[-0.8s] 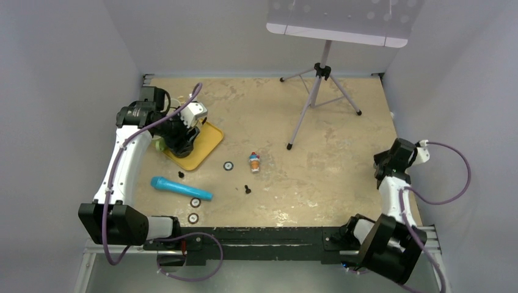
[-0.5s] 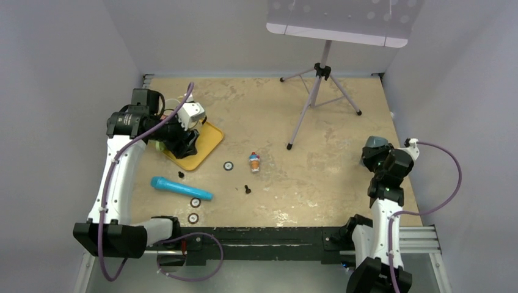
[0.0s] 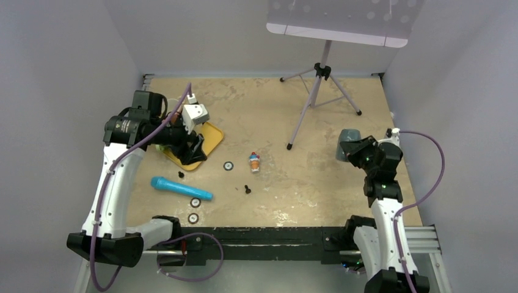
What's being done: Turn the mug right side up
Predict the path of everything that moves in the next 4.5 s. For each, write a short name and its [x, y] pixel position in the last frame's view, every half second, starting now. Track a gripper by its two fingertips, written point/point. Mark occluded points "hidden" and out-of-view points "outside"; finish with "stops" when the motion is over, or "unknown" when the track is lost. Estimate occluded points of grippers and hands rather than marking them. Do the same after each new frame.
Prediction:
gray-blue mug: [348, 145] [323, 128] [285, 121] [259, 114] [255, 115] [237, 124] [218, 131] [210, 130] [207, 132] [206, 130]
robot's left gripper: [199, 140]/[207, 158] [251, 138]/[254, 167] [261, 138]/[266, 162] [250, 116]/[263, 131] [242, 114]/[243, 115] [216, 125]/[217, 127] [205, 124]/[206, 125] [202, 124]/[203, 125] [197, 125]/[203, 130] [179, 93]/[200, 109]
robot's right gripper: [343, 143]/[344, 144] [322, 126]/[322, 127] [278, 116]/[279, 118] [256, 112]/[256, 113] [253, 106]/[253, 107] [229, 108]/[240, 121] [247, 123]/[266, 128] [256, 127]/[276, 131] [257, 127]/[278, 130] [270, 128]/[292, 130]

